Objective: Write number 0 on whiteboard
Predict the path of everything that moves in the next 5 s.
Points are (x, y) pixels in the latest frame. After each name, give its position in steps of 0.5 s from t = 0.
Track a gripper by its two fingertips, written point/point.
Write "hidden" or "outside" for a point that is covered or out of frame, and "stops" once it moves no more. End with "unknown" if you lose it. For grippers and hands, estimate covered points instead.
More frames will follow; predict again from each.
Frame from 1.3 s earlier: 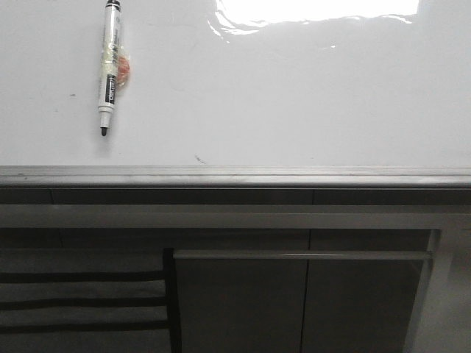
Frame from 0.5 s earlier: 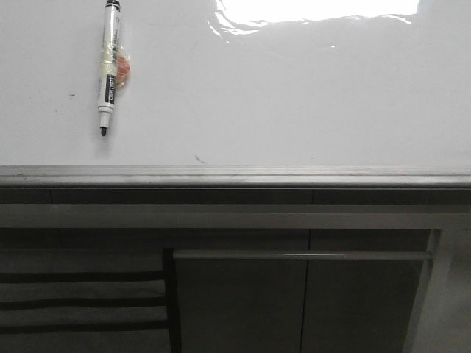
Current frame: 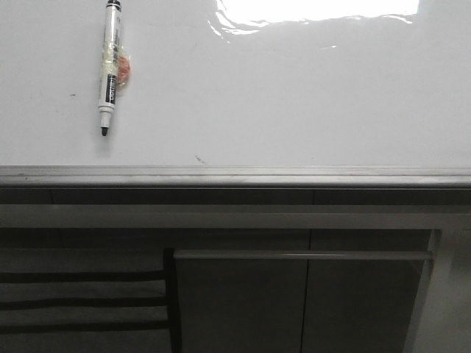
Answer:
left gripper: outside outside outside outside outside outside (64, 82)/(27, 76) (109, 90)/(72, 81) (127, 99)/(93, 88) (126, 105)/(96, 93) (129, 103)/(99, 91)

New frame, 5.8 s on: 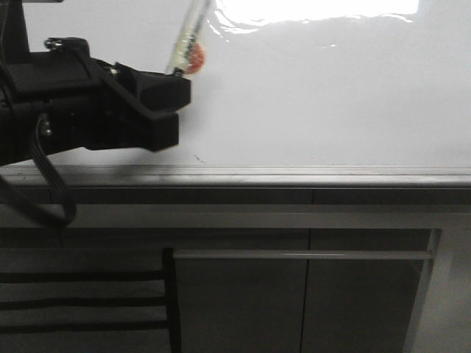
white marker with taped red magnet: (184, 52) (248, 33) (237, 6) (234, 2) (237, 11) (252, 26) (266, 40) (244, 73) (216, 83) (236, 73) (237, 73)
left gripper: (185, 92)/(168, 84) (229, 88)/(208, 61) (220, 58)/(198, 22) (222, 54)/(199, 16) (222, 60)/(197, 21) outside outside outside outside outside outside
right gripper: outside outside (420, 3)/(430, 1) outside outside outside (305, 4)/(315, 2) (261, 37)/(274, 37) (222, 52)/(236, 51) (245, 39)/(258, 38) (247, 38)/(259, 37)

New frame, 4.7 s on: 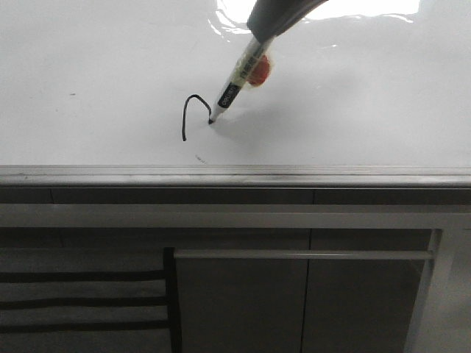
white marker with taped red magnet: (244, 69) (233, 75) (222, 82) (232, 77) (250, 73) (234, 82) (218, 77) (209, 73) (165, 67) (89, 65) (76, 77)
left gripper: outside outside outside outside outside (175, 72)/(142, 42) (215, 133)/(180, 108) (222, 138)/(188, 116) (182, 122)/(153, 103) (109, 107)/(86, 88) (94, 115)/(80, 86)
right gripper: (255, 34)/(267, 33) (241, 41)/(254, 40) (227, 49)/(241, 48) (242, 37)/(255, 36) (268, 16)/(283, 15) (250, 21)/(267, 21) (232, 20)/(251, 20) (219, 18)/(236, 18) (211, 18)/(228, 18) outside outside

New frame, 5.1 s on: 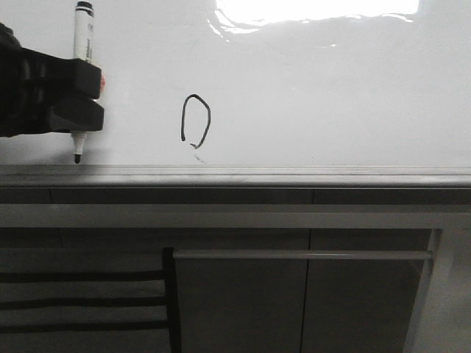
white marker with taped red magnet: (82, 82) (104, 97) stops
left gripper: (99, 117)/(88, 85) (118, 129)/(124, 93) (121, 127)/(128, 90) (106, 108)/(97, 60) (90, 88)/(67, 30) outside outside outside outside outside outside

